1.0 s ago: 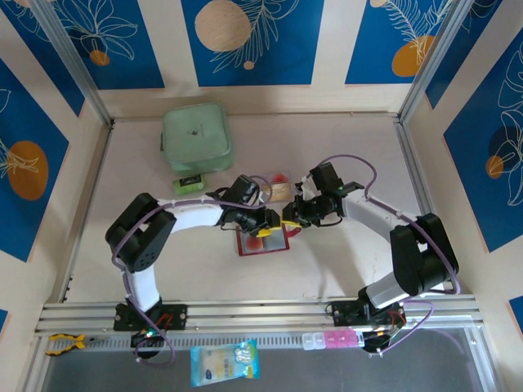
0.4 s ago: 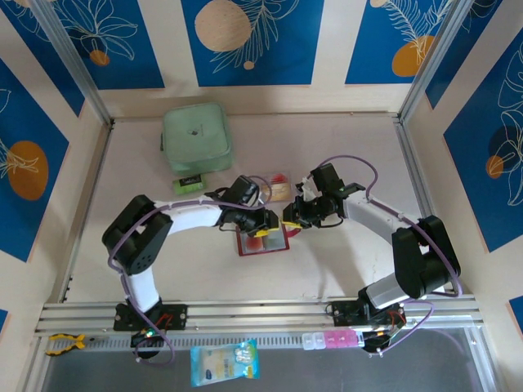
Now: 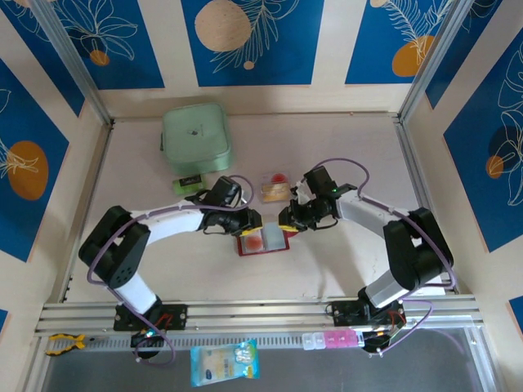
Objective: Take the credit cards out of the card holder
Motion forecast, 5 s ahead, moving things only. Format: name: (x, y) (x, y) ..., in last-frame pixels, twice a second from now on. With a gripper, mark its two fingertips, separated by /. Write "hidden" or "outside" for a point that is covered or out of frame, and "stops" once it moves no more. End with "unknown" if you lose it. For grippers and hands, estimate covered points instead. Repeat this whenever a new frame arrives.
red and white credit card: (253, 238) (253, 238) (253, 238) (253, 238) (253, 238) (253, 238) (255, 238) (258, 238) (262, 238) (266, 238) (269, 233)
robot's left gripper: (253, 230)/(261, 226) (245, 240)/(246, 239) stops
robot's right gripper: (279, 225)/(283, 227) (265, 233)/(269, 235) (260, 235)/(264, 236) (260, 236)/(265, 238) (260, 237)/(265, 239) (258, 236)/(261, 237) (260, 237)/(261, 237) (264, 236)/(265, 236) (271, 235)/(271, 235) stops

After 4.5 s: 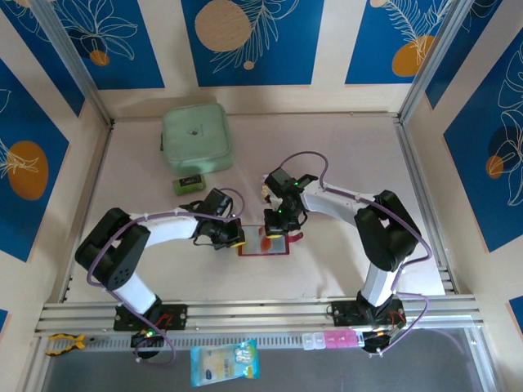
red and white credit card: (266, 238) (269, 233) (272, 228) (278, 209) (279, 182) (278, 158) (277, 158) (277, 168) (276, 175) stops
robot's left gripper: (243, 242)/(243, 241) (245, 242)/(246, 242) (246, 243)/(246, 243) (243, 241)/(246, 240) (240, 240)/(243, 239) (237, 241)/(241, 239) (236, 239)/(239, 238) (234, 240)/(238, 238) (233, 238)/(237, 236) (198, 225)/(224, 217) (152, 207)/(183, 204)
robot's right gripper: (271, 236)/(271, 236) (271, 237)/(271, 237) (275, 229)/(275, 229) (285, 214)/(285, 213) (288, 171)/(288, 171) (286, 156)/(286, 156) (282, 157)/(282, 157) (284, 167)/(284, 167) (285, 170)/(286, 167) (289, 178)/(302, 159) (314, 194)/(339, 185)

